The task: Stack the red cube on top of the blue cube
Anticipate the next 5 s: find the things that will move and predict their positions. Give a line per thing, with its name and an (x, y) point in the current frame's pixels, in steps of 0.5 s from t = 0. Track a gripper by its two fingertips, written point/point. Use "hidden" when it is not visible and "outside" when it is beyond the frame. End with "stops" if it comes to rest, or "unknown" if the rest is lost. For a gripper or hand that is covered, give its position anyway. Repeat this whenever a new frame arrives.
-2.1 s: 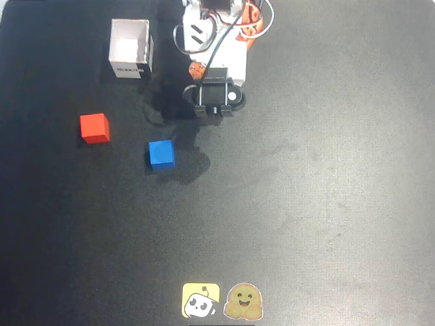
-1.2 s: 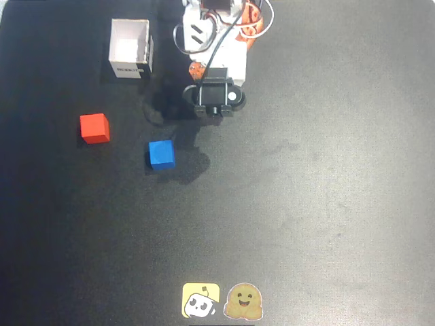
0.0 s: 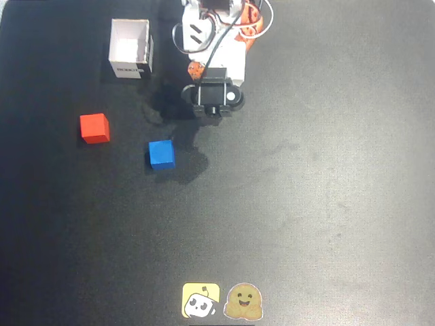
gripper: (220, 107)/(220, 107) (204, 105)/(204, 105) (150, 108)/(150, 108) (102, 95)/(102, 95) (103, 90)/(103, 90) (92, 93)/(92, 93) (103, 84)/(103, 84) (100, 108)/(100, 108) (97, 116)/(95, 115) (104, 119)/(85, 110) (112, 125)/(92, 116)

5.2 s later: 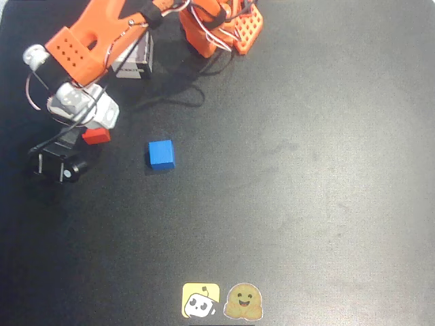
red cube: (95, 129) (95, 129) (95, 129) (100, 128) (106, 119) (117, 114) (138, 123) (153, 132) (157, 137) (158, 142) (158, 148)
gripper: (111, 124)/(92, 115) (111, 127)/(91, 114) (108, 131)/(83, 126) (116, 128)/(96, 129) (121, 121)/(108, 120) (122, 110)/(108, 107) (152, 121)/(137, 118) (164, 131)/(150, 129) (171, 136)/(156, 133) (170, 144)/(155, 141) (170, 149)/(156, 147)

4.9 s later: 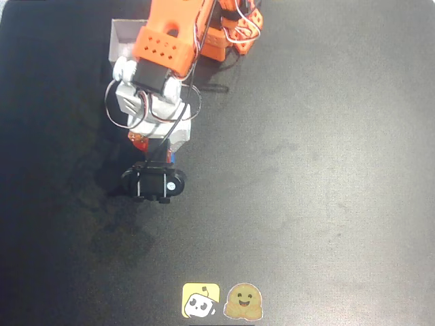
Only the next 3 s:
gripper: (170, 149)/(156, 147) (171, 149)/(156, 147) (171, 150)/(151, 147) (171, 154)/(142, 150) (174, 134)/(170, 134) (215, 111)/(214, 111) (222, 113)/(222, 113)

